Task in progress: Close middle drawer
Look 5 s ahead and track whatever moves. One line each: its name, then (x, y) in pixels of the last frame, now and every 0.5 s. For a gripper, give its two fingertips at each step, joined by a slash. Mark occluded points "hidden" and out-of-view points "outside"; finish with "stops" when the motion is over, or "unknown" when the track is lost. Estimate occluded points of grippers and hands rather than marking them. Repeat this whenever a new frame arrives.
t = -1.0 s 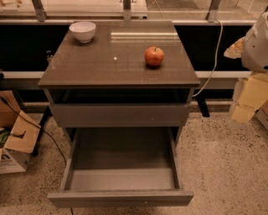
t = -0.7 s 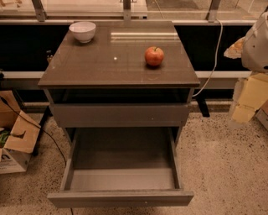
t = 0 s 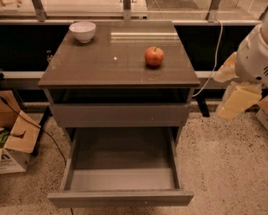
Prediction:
robot gripper: (214, 78)/(218, 116) (199, 112)/(202, 126) (187, 141)/(188, 147) (186, 149)/(187, 156) (180, 159)/(180, 165) (171, 169)/(172, 175) (168, 177)/(169, 183) (168, 184)/(169, 189) (169, 190)/(170, 195) (169, 195)/(171, 199) (171, 199)/(172, 203)

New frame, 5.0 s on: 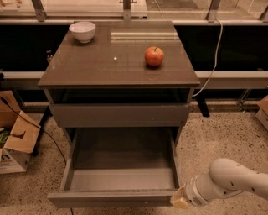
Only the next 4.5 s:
gray middle drawer: (122, 169) (122, 166) (122, 164) (122, 162) (122, 159) (122, 156) (122, 150) (122, 146) (123, 139) (123, 138)
robot gripper: (171, 199)/(172, 203) (168, 197)/(169, 201) (165, 195)/(166, 198) (162, 191)/(163, 195) (159, 185)/(160, 189) (156, 179)/(157, 182) (155, 175)/(156, 179) (154, 160)/(149, 173) (160, 148)/(147, 182) (155, 144)/(143, 176)

